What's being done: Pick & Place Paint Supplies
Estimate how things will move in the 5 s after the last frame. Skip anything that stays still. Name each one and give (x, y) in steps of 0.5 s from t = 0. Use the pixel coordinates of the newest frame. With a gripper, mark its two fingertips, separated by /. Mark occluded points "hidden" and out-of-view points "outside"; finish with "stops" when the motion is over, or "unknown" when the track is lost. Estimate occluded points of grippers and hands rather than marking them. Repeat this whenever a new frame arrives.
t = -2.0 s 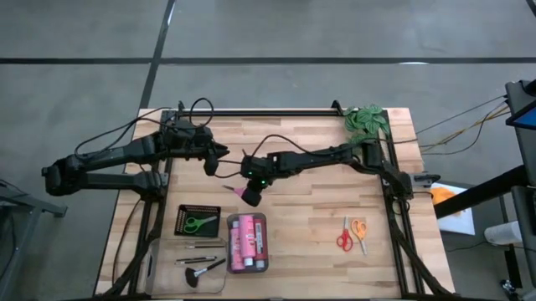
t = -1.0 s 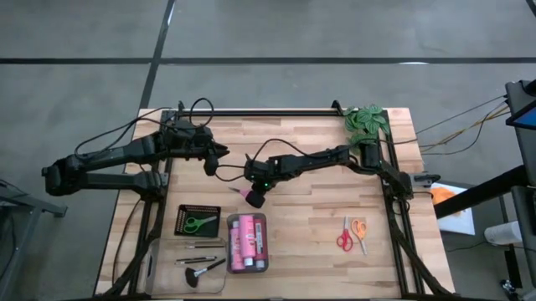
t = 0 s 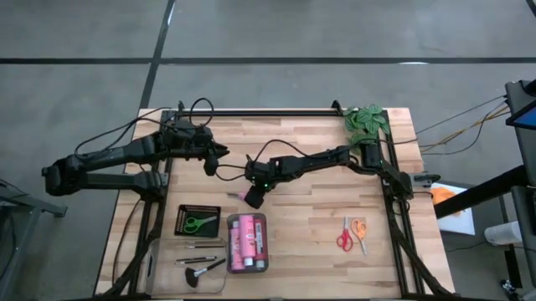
robot's left gripper: (227, 148)/(229, 152) (227, 148)/(229, 152) (227, 149)/(228, 153) (226, 150)/(228, 154) (226, 150)/(228, 154) (226, 150)/(228, 154) (226, 150)/(228, 154) (231, 164)/(232, 167) (245, 173)/(246, 178) (254, 183)/(254, 192) (254, 178)/(254, 189)
robot's right gripper: (253, 193)/(256, 189) (253, 190)/(256, 186) (262, 183)/(265, 178) (291, 182)/(292, 177) (301, 180)/(301, 174) stops

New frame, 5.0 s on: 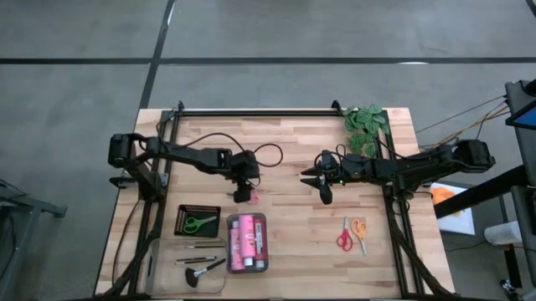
pink scissors: (244, 197) (244, 197) (244, 197) (245, 196) (242, 197) (236, 190) (218, 189) (206, 209) (203, 218) stops
robot's left gripper: (254, 178)/(254, 189) (252, 182)/(252, 193) (251, 184)/(252, 193) (251, 189)/(251, 189) (250, 189)/(250, 189) (245, 180)/(245, 180) (224, 176)/(224, 176) (208, 196)/(208, 197) (205, 210)/(205, 211) stops

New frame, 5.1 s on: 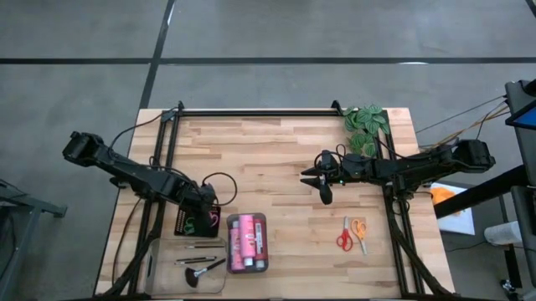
robot's left gripper: (207, 213)/(207, 213) (207, 210)/(208, 213) (206, 207)/(210, 216) (209, 207)/(213, 217) (232, 186)/(235, 197) (235, 139)/(238, 150) (234, 130)/(236, 143) (234, 130)/(236, 142) (233, 136)/(235, 148) stops
robot's right gripper: (300, 180)/(301, 174) (300, 180)/(301, 174) (300, 180)/(301, 174) (300, 180)/(301, 174) (300, 180)/(301, 174) (300, 180)/(301, 174) (300, 180)/(301, 174) (300, 180)/(301, 174) (300, 180)/(301, 174) (300, 180)/(301, 174) (301, 189)/(301, 185)

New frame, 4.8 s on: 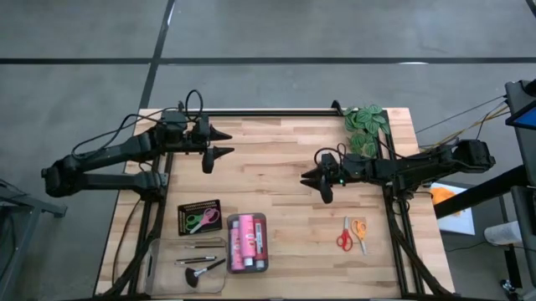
robot's left gripper: (232, 138)/(234, 149) (231, 141)/(233, 152) (228, 146)/(230, 157) stops
robot's right gripper: (300, 182)/(301, 177) (306, 206)/(308, 205) (321, 223)/(325, 222) (326, 239)/(332, 238) (332, 248)/(339, 247) (335, 244)/(341, 243) (336, 244)/(341, 243) (338, 243)/(339, 243) (326, 230)/(327, 230) (298, 197)/(298, 197) (266, 183)/(267, 182)

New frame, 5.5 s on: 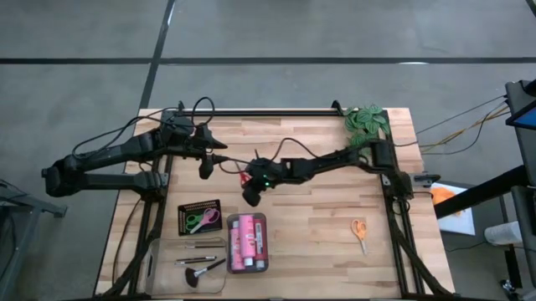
robot's left gripper: (228, 148)/(229, 159) (227, 148)/(229, 159) (227, 148)/(229, 159) (227, 149)/(229, 160) (227, 149)/(229, 160) (227, 149)/(229, 160) (227, 149)/(228, 160) (227, 149)/(229, 160) (227, 149)/(229, 160) (226, 150)/(230, 158) (227, 161)/(232, 162)
robot's right gripper: (243, 186)/(243, 186) (237, 192)/(237, 191) (237, 192)/(239, 190) (237, 193)/(239, 189) (240, 179)/(242, 175) (274, 175)/(275, 170) (302, 177)/(302, 172) (308, 179)/(308, 174) stops

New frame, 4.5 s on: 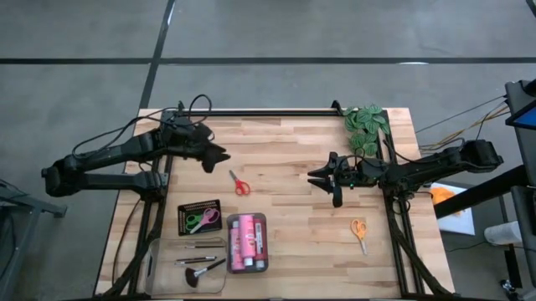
red scissors: (240, 184) (240, 184) (240, 184) (240, 184) (240, 184) (240, 183) (240, 180) (233, 175) (207, 175) (196, 200) (198, 213)
robot's left gripper: (226, 150)/(230, 158) (227, 161)/(232, 162) (241, 175)/(250, 175) (245, 188)/(256, 190) (246, 190)/(256, 192) (246, 191)/(249, 192) (247, 192)/(247, 192) (245, 183)/(245, 183) (216, 186)/(216, 186) (191, 212)/(191, 212) (188, 224)/(188, 224)

